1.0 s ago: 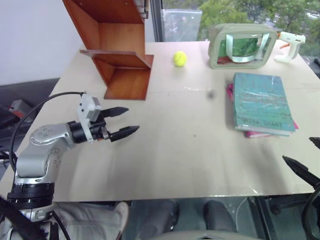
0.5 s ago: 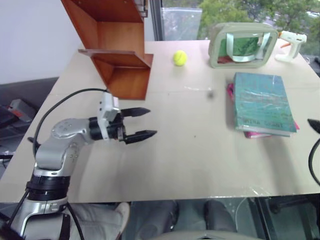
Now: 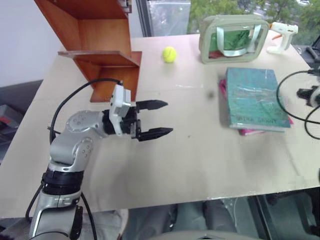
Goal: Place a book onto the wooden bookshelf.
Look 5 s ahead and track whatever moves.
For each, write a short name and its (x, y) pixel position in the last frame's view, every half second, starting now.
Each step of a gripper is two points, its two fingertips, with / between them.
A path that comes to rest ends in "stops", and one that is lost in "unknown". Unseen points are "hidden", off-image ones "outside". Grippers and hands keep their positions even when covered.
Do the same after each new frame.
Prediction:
teal book: (255, 99) (242, 100) (220, 99) (218, 99) (221, 100) (221, 97) (216, 95) (211, 96) (200, 99) (193, 101) (195, 101)
pink book: (255, 104) (242, 105) (221, 106) (219, 107) (221, 107) (223, 102) (221, 101) (215, 101) (205, 103) (198, 105) (200, 105)
left gripper: (168, 104)/(174, 130) (159, 104)/(167, 128) (155, 104)/(163, 128) (154, 103)/(163, 126) (156, 103)/(164, 125) (158, 104)/(166, 125) (158, 106)/(166, 127) (154, 106)/(164, 127) (145, 107)/(156, 125) (139, 106)/(149, 121) (158, 104)/(162, 117)
right gripper: (289, 95)/(289, 98) (264, 104)/(264, 106) (243, 109)/(243, 111) (231, 116)/(231, 118) (207, 132)/(207, 134) (232, 119)/(233, 121) (254, 85)/(254, 86) (237, 92)/(237, 94) (230, 94)/(229, 98) (232, 96)/(227, 104) (234, 99)/(222, 117)

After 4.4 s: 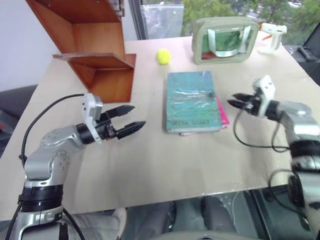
teal book: (193, 101) (195, 101) (197, 101) (199, 101) (193, 107) (197, 108) (195, 107) (190, 58) (154, 18) (101, 40) (101, 42)
pink book: (198, 105) (200, 105) (201, 105) (202, 104) (203, 104) (204, 104) (203, 104) (205, 105) (203, 105) (200, 104) (200, 104)
left gripper: (135, 107)/(146, 122) (154, 104)/(160, 118) (173, 102)/(174, 114) (179, 103)/(178, 110) (172, 112)/(171, 116) (183, 109)/(181, 115) (180, 108)/(179, 115) (170, 67)/(169, 74) (133, 25)/(132, 33) (113, 45)/(113, 53) (132, 67)/(138, 78)
right gripper: (231, 95)/(227, 101) (234, 98)/(223, 114) (236, 102)/(218, 127) (237, 102)/(216, 132) (237, 101)/(215, 130) (234, 104)/(213, 134) (235, 108)/(216, 139) (238, 103)/(218, 133) (235, 87)/(217, 119) (231, 75)/(212, 109) (234, 83)/(217, 111)

